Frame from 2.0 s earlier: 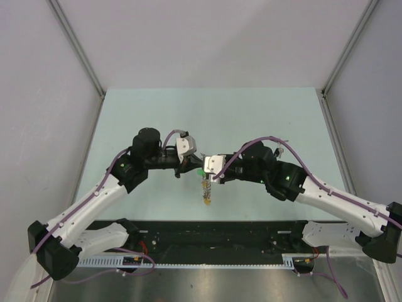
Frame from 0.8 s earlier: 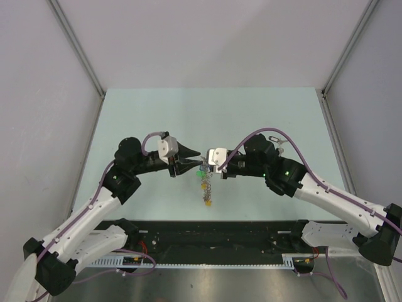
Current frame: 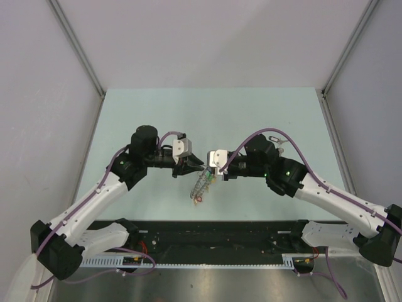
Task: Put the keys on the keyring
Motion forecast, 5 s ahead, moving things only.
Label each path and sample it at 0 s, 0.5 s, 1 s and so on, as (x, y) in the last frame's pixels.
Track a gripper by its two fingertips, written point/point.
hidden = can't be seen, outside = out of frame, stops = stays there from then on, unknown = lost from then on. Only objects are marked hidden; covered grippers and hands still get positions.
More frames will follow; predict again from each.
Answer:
metal keyring disc with tagged keys: (201, 183) (207, 186) (207, 181) (204, 177) (204, 175) (206, 177) (205, 175) (213, 179) (209, 183) (209, 186) (210, 187)
robot's left gripper: (204, 164)/(204, 168) (205, 168)/(205, 169) (205, 165)/(205, 165) (202, 159)/(202, 159) (202, 159)/(202, 159) (202, 159)/(202, 159) (201, 159)/(201, 159) (203, 154)/(205, 164) (208, 160)/(209, 167) (210, 169)/(210, 171) (210, 169)/(210, 169)

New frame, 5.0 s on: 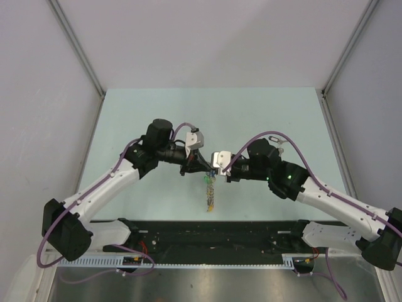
metal keyring disc with tagged keys: (210, 187) (208, 182) (204, 177) (202, 174) (201, 172) (209, 170) (211, 155) (216, 158) (220, 167) stops
robot's left gripper: (211, 169)/(211, 169) (205, 160)/(205, 160) (201, 156)/(201, 156) (200, 151)/(200, 151) (200, 149)/(200, 149) (180, 134)/(193, 150) (154, 134)/(175, 144) (128, 142)/(152, 145) (115, 156)/(139, 156) (109, 159)/(132, 155) (101, 152)/(124, 149)
robot's right gripper: (212, 167)/(212, 167) (211, 160)/(211, 160) (208, 159)/(208, 159) (204, 159)/(204, 159) (201, 156)/(201, 156) (210, 153)/(210, 153) (215, 137)/(215, 137) (224, 149)/(224, 149) (238, 175)/(247, 170) (262, 151)/(285, 147) (296, 140)/(326, 140)

